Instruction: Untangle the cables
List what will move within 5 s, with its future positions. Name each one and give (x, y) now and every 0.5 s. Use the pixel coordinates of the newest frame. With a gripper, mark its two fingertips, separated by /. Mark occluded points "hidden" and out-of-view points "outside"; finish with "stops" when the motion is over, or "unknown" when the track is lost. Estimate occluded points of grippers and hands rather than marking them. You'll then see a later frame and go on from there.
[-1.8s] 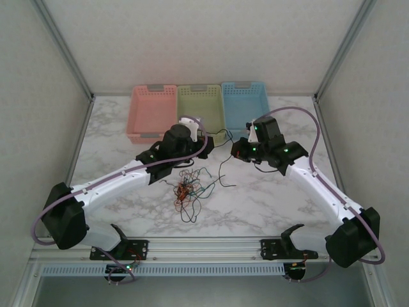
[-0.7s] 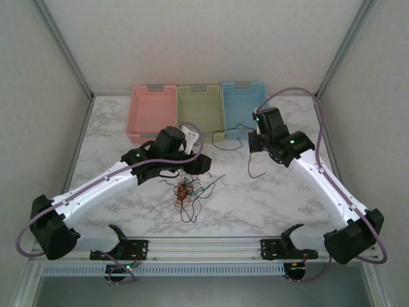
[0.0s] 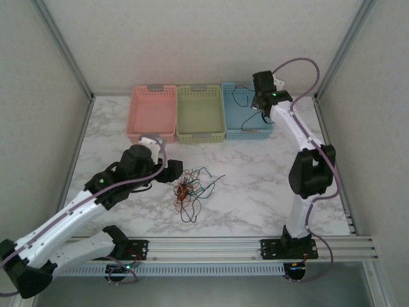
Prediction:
robot's left gripper: (158, 158)/(177, 160) (150, 161)/(169, 162) (151, 164)/(171, 164) (154, 176)/(173, 174) (163, 187)/(180, 183) (165, 188)/(183, 184) (165, 189)/(182, 186) (164, 188)/(181, 185) (165, 191)/(182, 188) (172, 188)/(189, 184) (179, 188)/(188, 187)
robot's right gripper: (268, 103)/(268, 103) (264, 103)/(264, 103) (253, 104)/(261, 108) (246, 119)/(254, 123) (218, 176)/(227, 178) (208, 186)/(217, 188) (206, 184)/(216, 182) (208, 187)/(216, 182) (209, 187)/(209, 187) stops

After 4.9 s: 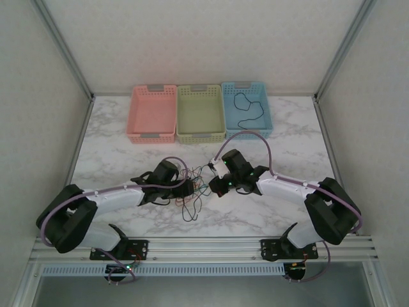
green cable: (199, 182) (199, 180) (209, 177) (237, 165) (251, 159) (249, 158) (243, 142) (225, 118) (209, 114) (201, 119) (201, 119)
green cable: (191, 185) (187, 182) (184, 180) (182, 179) (181, 180) (181, 181) (181, 181) (182, 181) (182, 182) (183, 183) (186, 184)
black cable: (199, 196) (194, 195) (192, 195) (189, 196) (188, 197) stops
black cable: (190, 193) (184, 190) (179, 188) (176, 188) (175, 189) (175, 189) (175, 189) (175, 190) stops
red cable bundle: (190, 187) (185, 184) (183, 180) (180, 179) (178, 180) (178, 181) (178, 181) (179, 181) stops
robot's left gripper: (176, 188)/(189, 186) (182, 185)/(183, 184) (174, 181)/(176, 180) (169, 182)/(171, 181) (167, 184)/(169, 183) (167, 184)/(169, 184) (167, 184)/(169, 184) (167, 185)/(169, 184) (167, 185)/(169, 185) (167, 186)/(169, 186) (170, 187)/(172, 187)
robot's right gripper: (210, 186)/(210, 186) (216, 185)/(216, 185) (235, 176)/(235, 176) (268, 172)/(268, 172) (278, 173)/(278, 173) (272, 165)/(272, 165) (263, 153)/(263, 153) (239, 122)/(239, 122) (216, 110)/(216, 110) (206, 115)/(214, 118) (215, 146)/(222, 146)

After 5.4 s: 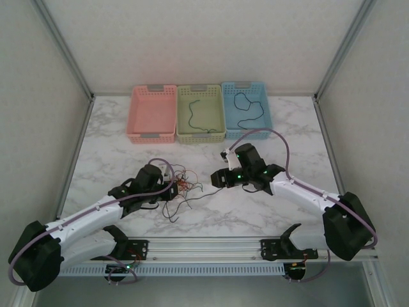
green cable: (188, 185) (192, 185) (193, 184) (197, 181) (222, 167) (224, 162) (217, 155) (214, 139) (213, 122) (211, 105) (203, 103)
robot's right gripper: (211, 180)/(218, 178) (205, 188)/(211, 185) (205, 187)/(206, 187) (210, 182)/(210, 182) (243, 170)/(243, 170) (241, 171)/(241, 171) (234, 161)/(234, 161) (231, 154)/(231, 154) (235, 142)/(235, 142) (224, 115)/(224, 115) (210, 108)/(210, 108)

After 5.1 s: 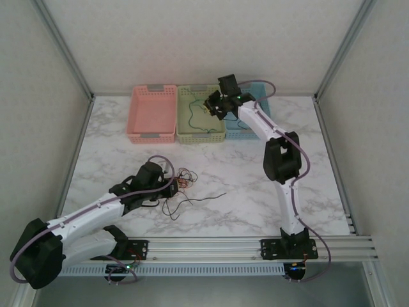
green cable: (200, 104) (202, 116) stops
black cable: (190, 200) (190, 201) (190, 202) (191, 194) (191, 187) (192, 179) (193, 179) (191, 180) (194, 181) (204, 175) (210, 175)
black cable: (179, 192) (178, 193) (178, 194) (181, 182) (183, 170) (185, 159) (187, 156) (187, 155) (187, 157) (177, 159) (172, 160)
red cable bundle: (182, 182) (182, 184) (182, 184) (183, 171) (185, 159) (186, 147) (188, 143) (188, 143) (186, 145) (171, 145) (165, 147)
robot's left gripper: (172, 184)/(174, 183) (172, 186)/(174, 186) (172, 188)/(174, 188) (173, 178)/(175, 178) (173, 159)/(174, 159) (176, 146)/(177, 145) (178, 142)/(179, 141) (178, 142)/(179, 141) (176, 144)/(178, 143) (165, 146)/(166, 146) (159, 147)/(161, 146)
robot's right gripper: (206, 106)/(207, 107) (203, 106)/(209, 114) (211, 134)/(220, 138) (219, 180)/(228, 183) (217, 166)/(227, 170) (208, 175)/(218, 176) (195, 189)/(205, 186) (193, 192)/(201, 188) (200, 188)/(200, 188) (235, 172)/(235, 172) (249, 173)/(249, 173)

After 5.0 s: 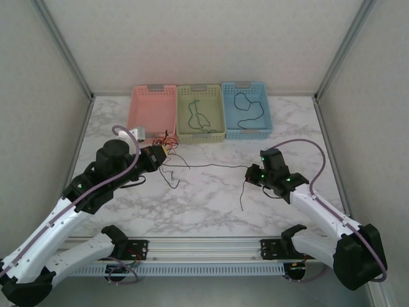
black cable: (208, 175) (226, 172) (244, 161) (255, 123) (254, 109) (253, 99) (250, 106) (247, 114) stops
black cable: (172, 160) (169, 162) (168, 166) (168, 172) (169, 174) (170, 175) (173, 176) (176, 177) (180, 178) (179, 179) (178, 182)
red cable bundle: (166, 146) (162, 149) (161, 153) (164, 160) (165, 161) (167, 163) (171, 163) (174, 164) (178, 166) (178, 167) (177, 171)
robot's left gripper: (159, 147)/(161, 146) (153, 146)/(155, 145) (155, 155)/(157, 154) (158, 160)/(160, 160) (159, 162)/(161, 162) (160, 163)/(162, 163) (163, 165)/(165, 165) (169, 165)/(170, 164) (173, 165)/(174, 164) (172, 166)/(174, 165) (171, 170)/(173, 169)
robot's right gripper: (248, 173)/(248, 173) (266, 175)/(266, 175) (269, 157)/(269, 157) (287, 109)/(287, 109) (298, 86)/(298, 86) (277, 84)/(277, 84) (259, 98)/(267, 103) (255, 118)/(263, 122) (260, 148)/(270, 152) (256, 111)/(265, 115) (258, 108)/(266, 111)

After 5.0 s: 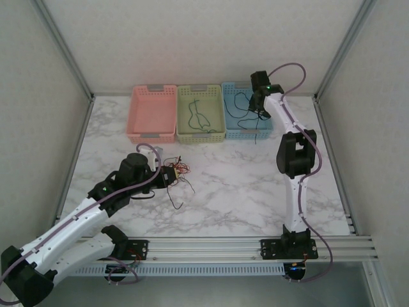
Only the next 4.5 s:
black cable: (178, 182) (178, 183) (178, 184) (179, 184) (182, 184) (186, 183) stops
red cable bundle: (177, 171) (178, 172) (178, 172) (179, 172) (182, 172) (187, 172) (191, 172) stops
robot's left gripper: (171, 170)/(173, 169) (172, 170)/(174, 170) (173, 171)/(174, 171) (173, 171)/(175, 171) (175, 171)/(176, 171) (182, 171)/(184, 170) (185, 171)/(187, 170) stops
robot's right gripper: (258, 108)/(266, 111) (258, 114)/(258, 114) (253, 96)/(253, 96) (242, 109)/(250, 113) (240, 107)/(249, 111) (221, 164)/(224, 162) (202, 174)/(206, 171) (193, 173)/(198, 171) (191, 172)/(193, 171) (197, 170)/(197, 170)

